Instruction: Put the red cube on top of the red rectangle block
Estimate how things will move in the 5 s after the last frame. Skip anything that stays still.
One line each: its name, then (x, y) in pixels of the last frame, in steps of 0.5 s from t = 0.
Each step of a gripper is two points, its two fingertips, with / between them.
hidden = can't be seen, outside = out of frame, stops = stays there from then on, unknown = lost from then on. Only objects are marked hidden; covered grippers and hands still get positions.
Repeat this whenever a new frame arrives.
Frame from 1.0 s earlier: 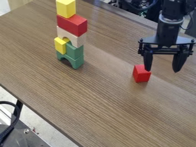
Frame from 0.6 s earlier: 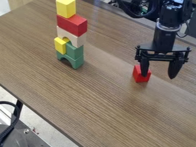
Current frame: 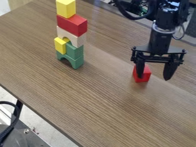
red cube: (142, 73) (142, 73) (145, 73) (175, 31) hidden hidden hidden (85, 0) (84, 2) (83, 4) (81, 6)
black robot gripper: (140, 78)/(166, 80) (134, 77)/(159, 79) (136, 83)/(153, 84) (168, 45)/(186, 44) outside outside outside (87, 9)/(100, 0) (86, 12)/(100, 3) (85, 15)/(99, 6) (84, 18)/(97, 9)

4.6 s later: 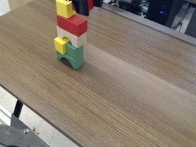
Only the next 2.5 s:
red cube: (82, 4) (81, 7) (80, 9) (79, 12) (79, 13) (79, 14)
black robot gripper: (85, 15)/(99, 7) (83, 18)/(97, 10) (82, 21)/(96, 13) (81, 23)/(95, 15) (81, 25)/(95, 17) (81, 26)/(94, 18)

